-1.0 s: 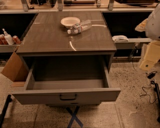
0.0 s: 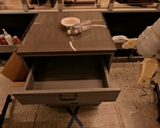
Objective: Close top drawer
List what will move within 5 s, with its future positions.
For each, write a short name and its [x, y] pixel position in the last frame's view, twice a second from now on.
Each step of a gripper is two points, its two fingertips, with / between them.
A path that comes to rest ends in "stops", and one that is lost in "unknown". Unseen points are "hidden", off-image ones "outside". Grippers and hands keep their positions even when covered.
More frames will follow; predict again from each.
grey top drawer: [66, 80] [66, 80] [66, 80] [66, 80] [66, 80] [66, 80] [66, 80] [67, 77] [67, 75] stops
robot gripper: [122, 47]/[137, 87] [114, 64]/[134, 103] [106, 82]/[132, 120] [104, 89]/[125, 121] [102, 96]/[119, 121] [105, 102]/[111, 111] [104, 101]/[105, 104] [103, 99]/[105, 101] [102, 94]/[104, 97] [102, 93]/[104, 96] [103, 90]/[104, 93]

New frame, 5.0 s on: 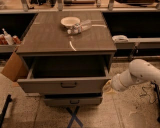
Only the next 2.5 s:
grey top drawer: [67, 74] [67, 72] [68, 70] [68, 68] stops
robot gripper: [103, 90]/[104, 93] [102, 85]/[104, 88] [102, 82]/[104, 85] [100, 77]/[101, 79] [100, 74]/[101, 76] [101, 74]/[103, 76]

